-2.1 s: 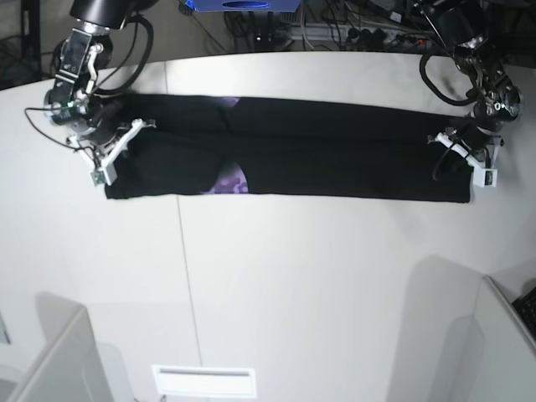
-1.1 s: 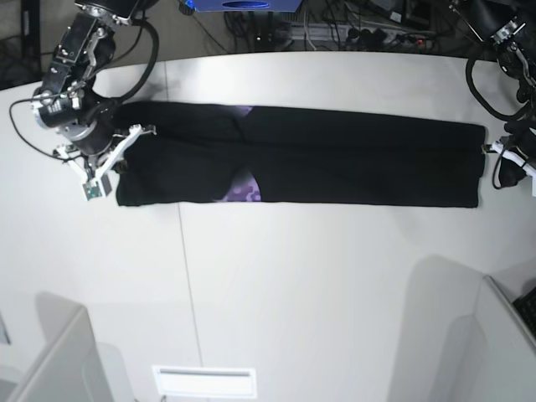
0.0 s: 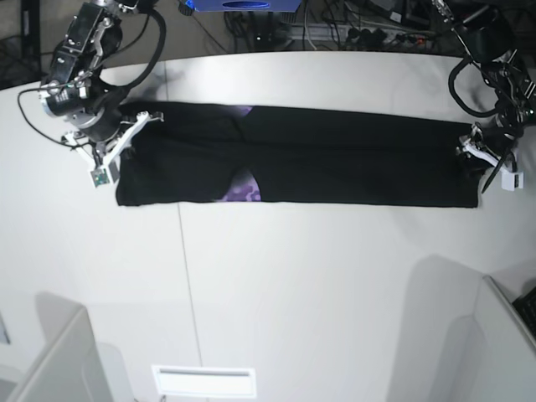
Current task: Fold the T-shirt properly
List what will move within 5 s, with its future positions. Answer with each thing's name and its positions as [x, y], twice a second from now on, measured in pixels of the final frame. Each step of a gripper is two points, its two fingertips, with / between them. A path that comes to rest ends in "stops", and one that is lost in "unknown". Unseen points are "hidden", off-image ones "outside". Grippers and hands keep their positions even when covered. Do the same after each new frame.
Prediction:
black T-shirt with orange and purple print: [293, 157] [287, 156] [281, 155] [275, 154] [264, 155] [255, 156] stops
robot's left gripper: [467, 172]/[454, 175] [466, 173]/[464, 173] [467, 178]/[464, 178] [392, 161]/[389, 160] [335, 169]/[332, 168] [301, 170]/[298, 169] [302, 170]/[298, 169] [264, 165]/[241, 153] [368, 186]/[368, 186] [457, 163]/[457, 163] [455, 162]/[455, 162]
robot's right gripper: [135, 162]/[135, 162] [134, 159]/[134, 159] [134, 160]/[133, 160] [134, 161]/[134, 161] [134, 161]/[134, 161] [133, 160]/[133, 160] [133, 161]/[133, 161] [134, 161]/[133, 161] [139, 163]/[117, 163] [132, 165]/[106, 158] [159, 167]/[141, 162]

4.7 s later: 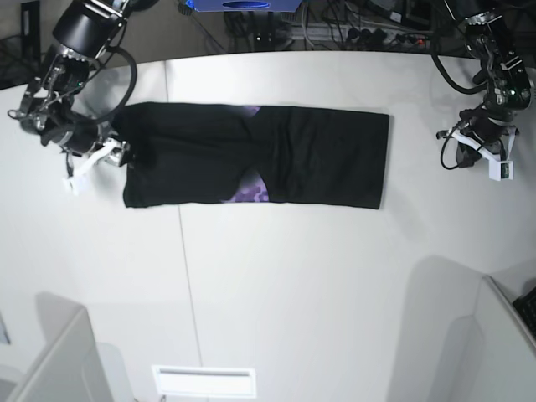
black T-shirt with orange and purple print: [254, 156] [254, 156] [246, 161] [248, 164] [257, 167] [266, 169] [272, 169] [274, 166] [280, 164] [282, 162] [284, 160]
robot's left gripper: [459, 168]/[459, 168] [434, 165]/[433, 165] [364, 171]/[364, 171] [350, 175]/[350, 175] [347, 193]/[346, 193] [341, 190]/[341, 190] [333, 188]/[333, 188] [320, 182]/[319, 182] [328, 168]/[328, 168] [406, 153]/[406, 153] [439, 141]/[439, 141]
robot's right gripper: [143, 171]/[119, 163] [157, 163]/[145, 160] [143, 183]/[140, 183] [168, 190]/[164, 191] [193, 188]/[189, 188] [218, 200]/[215, 200] [256, 197]/[253, 197] [283, 196]/[280, 195] [298, 187]/[295, 187] [304, 179]/[301, 178] [323, 172]/[320, 172]

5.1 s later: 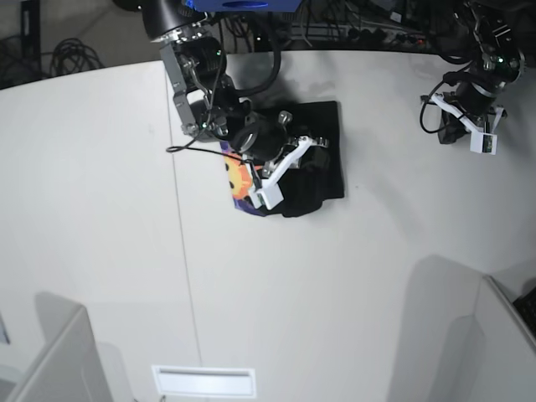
black T-shirt with orange and purple print: [285, 159] [288, 158] [291, 157] [295, 154] [297, 152] [297, 153] [297, 153] [296, 156] [287, 149] [274, 142] [267, 147]
robot's left gripper: [440, 142]/[440, 142] [443, 136]/[443, 136] [445, 137]/[445, 137] [447, 136]/[447, 136] [420, 149]/[420, 149] [394, 158]/[369, 161] [349, 172]/[328, 175] [336, 167]/[332, 167] [313, 173]/[310, 172] [290, 175]/[288, 171] [269, 187]/[269, 182]
robot's right gripper: [322, 172]/[319, 172] [322, 172]/[319, 172] [353, 166]/[329, 166] [400, 135]/[376, 145] [305, 191]/[305, 191] [234, 168]/[234, 168] [231, 154]/[231, 154] [202, 159]/[202, 159] [148, 160]/[147, 160] [113, 140]/[113, 140] [117, 131]/[117, 131]

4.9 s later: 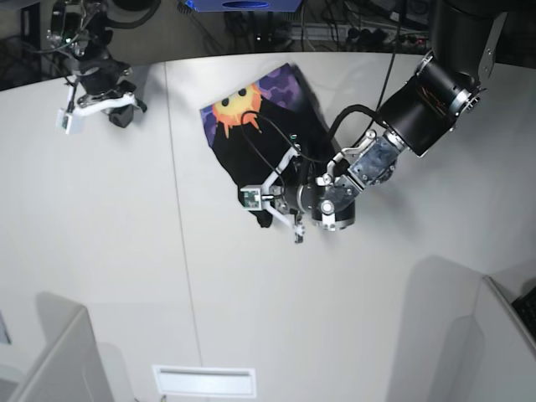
black T-shirt with orange and purple print: [269, 145] [261, 156] [245, 137] stops
robot's left gripper: [275, 182]/[275, 177] [251, 190]/[251, 184] [228, 168]/[229, 163] [227, 170]/[228, 164] [211, 223]/[216, 184] [340, 265]/[328, 247] [415, 155]/[415, 155] [438, 64]/[438, 64] outside outside [360, 8]/[360, 8]
robot's right gripper: [120, 130]/[119, 130] [118, 131]/[118, 131] [118, 132]/[118, 132] [118, 135]/[118, 134] [120, 134]/[120, 134] [123, 138]/[123, 138] [152, 116]/[151, 116] [123, 69]/[123, 69] outside outside outside

